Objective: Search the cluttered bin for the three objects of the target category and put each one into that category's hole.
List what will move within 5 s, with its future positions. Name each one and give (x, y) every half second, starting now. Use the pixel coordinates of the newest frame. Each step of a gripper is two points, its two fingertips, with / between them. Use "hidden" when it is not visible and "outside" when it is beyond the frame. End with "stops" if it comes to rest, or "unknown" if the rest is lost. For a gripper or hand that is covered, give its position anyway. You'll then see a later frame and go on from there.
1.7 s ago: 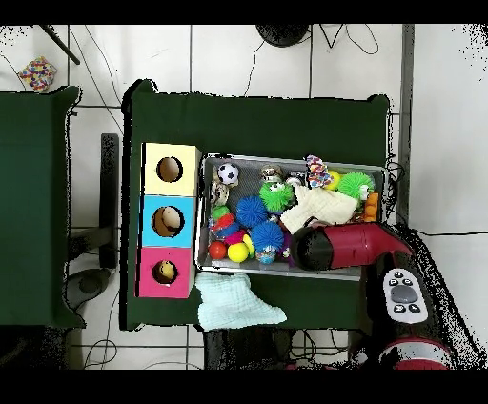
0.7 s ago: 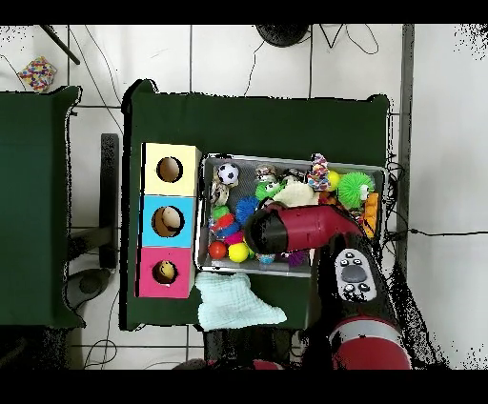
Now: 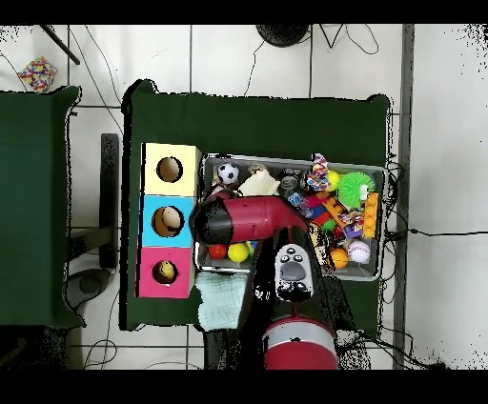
cream cloth: (249, 196) (227, 199) (219, 200) stops
gripper: (231, 195)/(231, 195) (197, 207)/(201, 211) (210, 210)/(221, 220) (215, 212)/(226, 223) (239, 205)/(250, 215) (270, 204)/(281, 216) (308, 192)/(318, 206) (323, 194)/(333, 206) (309, 197)/(320, 208) (302, 189)/(314, 198) (300, 169)/(312, 176)

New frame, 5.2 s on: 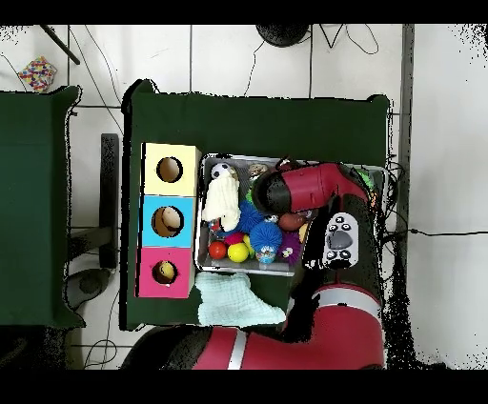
gripper: (300, 160)/(312, 167) (302, 150)/(316, 156) (309, 145)/(323, 151) (336, 146)/(349, 153) (342, 160)/(354, 169) (335, 162)/(345, 172) (325, 160)/(336, 170) (318, 162)/(322, 165) (318, 181)/(318, 181) (314, 189)/(314, 189) (304, 187)/(304, 187)

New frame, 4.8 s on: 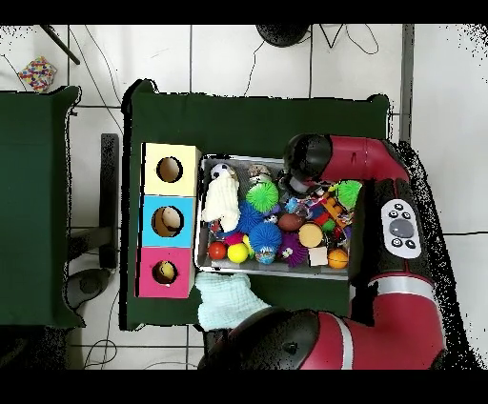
multicolored patterned beanbag: (315, 188) (311, 188) (306, 190) (299, 190) (292, 189) hidden hidden hidden hidden hidden hidden
gripper: (309, 188)/(309, 188) (296, 188)/(298, 189) (286, 192)/(297, 199) (274, 198)/(286, 206) (271, 186)/(284, 193) (277, 184)/(289, 190) (279, 184)/(291, 190) (280, 183)/(292, 192) (266, 201)/(277, 214) (277, 194)/(290, 206) (333, 162)/(346, 174)

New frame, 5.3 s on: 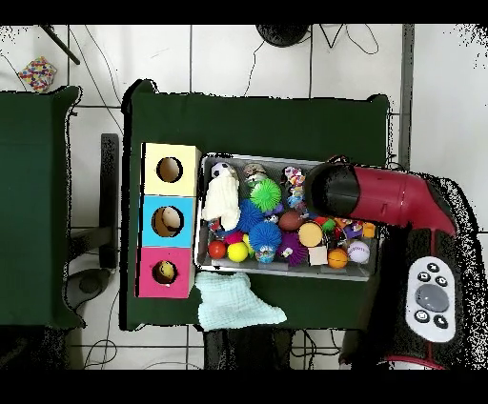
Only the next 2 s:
gripper: (349, 169)/(361, 180) (360, 171)/(371, 182) (353, 171)/(364, 181) (331, 169)/(342, 179) (324, 170)/(336, 179)

